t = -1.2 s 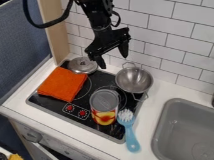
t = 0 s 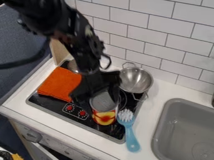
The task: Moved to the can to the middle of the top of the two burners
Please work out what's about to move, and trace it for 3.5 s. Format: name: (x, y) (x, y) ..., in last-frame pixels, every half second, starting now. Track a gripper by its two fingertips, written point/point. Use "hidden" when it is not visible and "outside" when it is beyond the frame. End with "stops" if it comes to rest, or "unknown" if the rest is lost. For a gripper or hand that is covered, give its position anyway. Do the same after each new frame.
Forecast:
red and yellow can: (104, 107) (103, 104) (102, 101) (99, 95) (93, 84) (93, 75) (95, 72) (97, 70)
black gripper: (90, 112)/(116, 102) (93, 112)/(117, 101) (96, 112)/(119, 101) (98, 109)/(119, 99) (94, 98)/(113, 86) (96, 86)/(113, 74) (98, 83)/(115, 72) (99, 83)/(116, 71)

